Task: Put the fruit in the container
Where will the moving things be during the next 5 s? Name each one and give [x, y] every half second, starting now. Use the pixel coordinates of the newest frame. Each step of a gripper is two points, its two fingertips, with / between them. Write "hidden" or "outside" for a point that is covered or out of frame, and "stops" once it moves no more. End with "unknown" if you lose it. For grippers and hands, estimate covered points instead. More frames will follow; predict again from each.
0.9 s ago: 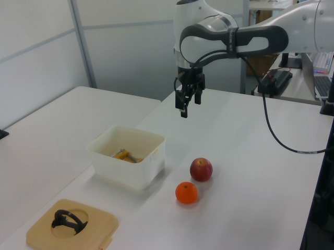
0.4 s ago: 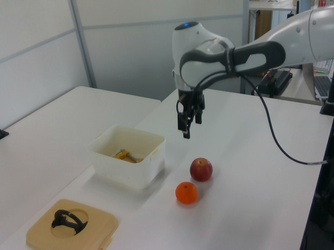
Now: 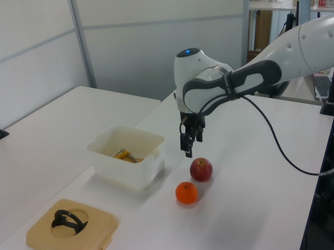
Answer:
red apple: [201, 170] [201, 170] [201, 169] [192, 156] [160, 139] [145, 139] [147, 152] [148, 155] stops
orange: [186, 193] [186, 193] [186, 193] [186, 193] [186, 193] [186, 193] [186, 193] [186, 193] [186, 193] [185, 192] [180, 186]
gripper: [199, 142]/[190, 156] [209, 155]/[202, 172] [206, 162]/[200, 178] [197, 150]/[190, 165] [167, 123]/[155, 133] [153, 138]/[139, 148] [153, 131]/[138, 142] [178, 147]/[168, 161] [194, 170]/[187, 188] [195, 182]/[190, 202] [193, 184]/[189, 199]

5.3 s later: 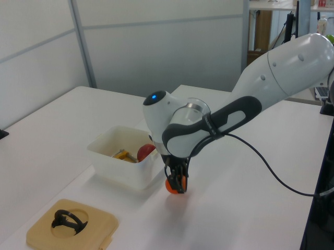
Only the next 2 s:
orange: [176, 183] [152, 149] [140, 140] hidden hidden
gripper: [186, 179]/[182, 193] [163, 147]/[156, 159] [151, 140]/[141, 150] [158, 135]/[145, 148] [182, 121]/[171, 135]

